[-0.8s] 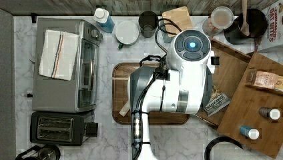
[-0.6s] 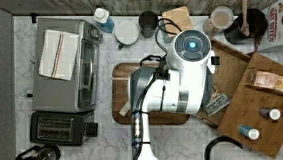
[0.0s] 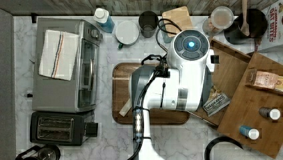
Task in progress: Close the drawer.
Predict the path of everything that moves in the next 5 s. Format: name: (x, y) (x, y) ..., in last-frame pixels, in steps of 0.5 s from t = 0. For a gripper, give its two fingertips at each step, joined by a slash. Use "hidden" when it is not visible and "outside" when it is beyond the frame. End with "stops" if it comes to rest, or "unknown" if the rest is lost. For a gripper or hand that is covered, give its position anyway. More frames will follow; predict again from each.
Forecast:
wooden drawer: (215, 84) (215, 84) (215, 84) (215, 84) (215, 84) (215, 84) (215, 84) (219, 86) (228, 90) (237, 94) (244, 98)
bag of chips: (209, 95) (209, 95) (209, 95) (209, 95) (209, 95) (209, 95) (209, 95) (213, 97) (217, 99) hidden hidden
gripper: (178, 71)/(175, 68) (176, 71)/(173, 68) (172, 73)/(169, 71) (173, 58)/(170, 56) (175, 52)/(172, 50) (174, 57)/(171, 56) (175, 59)/(172, 57) (185, 67)/(182, 65) (196, 64)/(193, 63) (218, 72)/(215, 71) (229, 82)/(225, 81)

